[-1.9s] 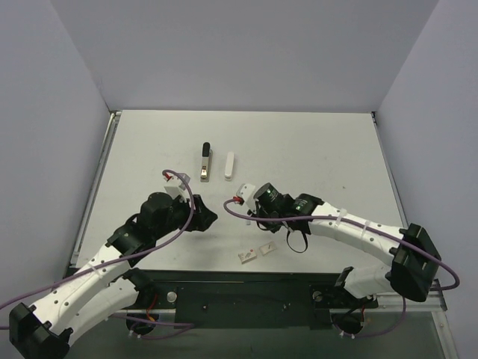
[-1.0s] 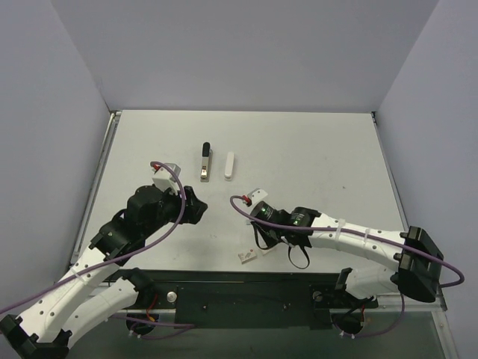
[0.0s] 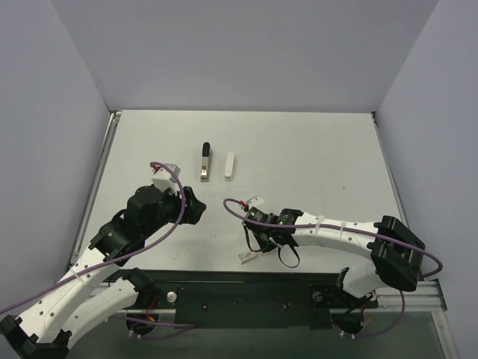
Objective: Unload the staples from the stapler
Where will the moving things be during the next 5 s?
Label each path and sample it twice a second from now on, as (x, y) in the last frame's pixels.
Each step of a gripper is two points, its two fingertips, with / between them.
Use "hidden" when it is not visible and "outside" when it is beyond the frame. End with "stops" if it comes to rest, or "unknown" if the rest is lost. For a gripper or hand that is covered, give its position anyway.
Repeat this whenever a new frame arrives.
robot's right gripper: (264, 246)/(268, 244) (264, 248)/(268, 246) (264, 249)/(268, 247) (263, 250)/(268, 247) (257, 241)/(264, 237) (250, 224)/(259, 221) (243, 220)/(253, 218) (243, 220)/(253, 219) (245, 220)/(252, 219) (247, 221)/(250, 221) (252, 222)/(255, 221)

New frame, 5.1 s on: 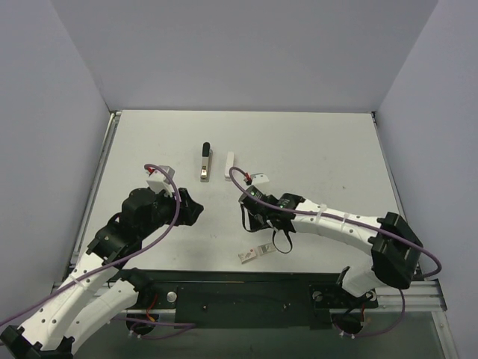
robot's left gripper: (183, 204)/(202, 206) (183, 204)/(202, 206) (183, 204)/(203, 207) (183, 204)/(203, 207) (183, 204)/(202, 206) (183, 204)/(202, 206) (183, 204)/(202, 206) (187, 207)/(206, 209) (207, 236)/(223, 241) (214, 261)/(226, 265) (223, 260)/(223, 260)
robot's right gripper: (253, 222)/(256, 222) (267, 236)/(270, 235) (265, 242)/(268, 240) (265, 245)/(268, 244) (263, 247)/(267, 246) (264, 247)/(268, 246) (264, 247)/(270, 246) (263, 241)/(270, 239) (278, 240)/(287, 238) (278, 242)/(287, 240) (274, 243)/(282, 241)

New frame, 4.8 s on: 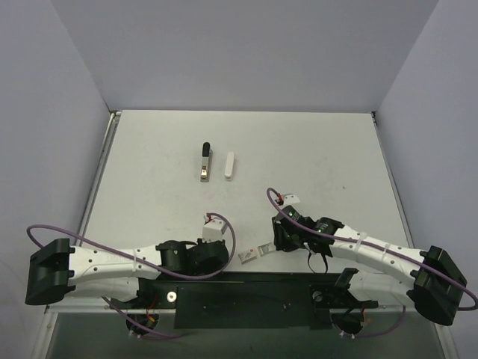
small staple box tray: (267, 248) (267, 248) (267, 248) (266, 248) (265, 249) (264, 249) (264, 249) (264, 250) (262, 250) (260, 251) (256, 252)
silver staple strip: (265, 248) (265, 248) (265, 248) (265, 248) (263, 249) (263, 249) (263, 249) (263, 249) (261, 250) (259, 251) (256, 252)
silver staple strip: (267, 248) (267, 248) (267, 248) (266, 248) (265, 249) (264, 249) (264, 249) (264, 250) (262, 250) (260, 251) (256, 252)
robot's left gripper: (220, 261)/(224, 262) (226, 258)/(226, 258) (230, 259)/(230, 259) (233, 260)/(233, 260) stops
robot's right gripper: (276, 243)/(284, 241) (272, 244)/(279, 243) (272, 245)/(278, 243) (272, 246)/(275, 245) (271, 247)/(272, 246) (272, 247)/(273, 247) (270, 249)/(272, 248) stops

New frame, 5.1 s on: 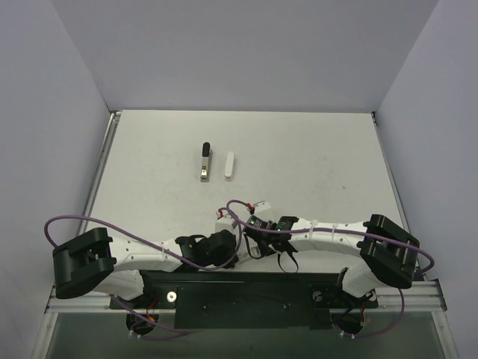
robot's right gripper: (266, 248)/(268, 248) (265, 250)/(267, 249) (265, 250)/(266, 249) (263, 251)/(264, 250) (261, 252)/(262, 251) (260, 252)/(262, 251) (260, 252)/(262, 252) (260, 252)/(262, 252) (259, 254)/(261, 253) (256, 255)/(258, 254) (258, 259)/(259, 258)

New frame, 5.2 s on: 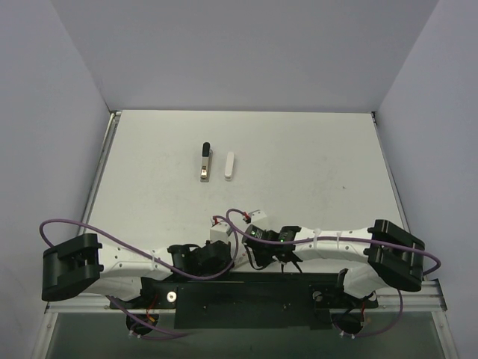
robot's right gripper: (258, 259)/(260, 259) (261, 261)/(262, 260) (262, 262)/(264, 261) (262, 262)/(263, 262) (261, 260)/(262, 259) (259, 248)/(269, 246) (277, 257)/(279, 256) (269, 260)/(271, 259) (260, 260)/(261, 260) (255, 260)/(256, 260) (255, 258)/(256, 257)

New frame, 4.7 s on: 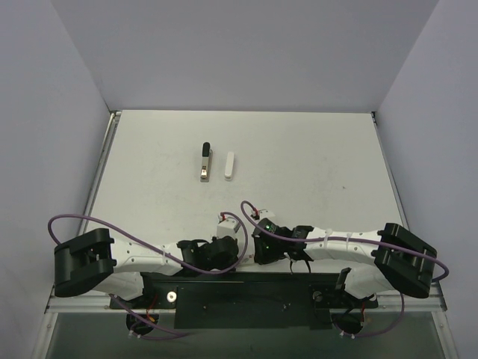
robot's left gripper: (237, 261)/(237, 261) (229, 261)/(229, 261) (237, 259)/(237, 259) (239, 259)/(239, 259) (247, 259)/(247, 259) (241, 250)/(244, 251) (211, 249)/(227, 251) (208, 250)/(225, 253) stops
robot's right gripper: (254, 260)/(256, 260) (255, 256)/(256, 255) (255, 257)/(257, 256) (257, 258)/(259, 257) (264, 250)/(279, 247) (254, 253)/(275, 248) (246, 258)/(268, 253) (245, 261)/(267, 255) (247, 261)/(264, 256) (250, 261)/(263, 257) (247, 258)/(269, 252)

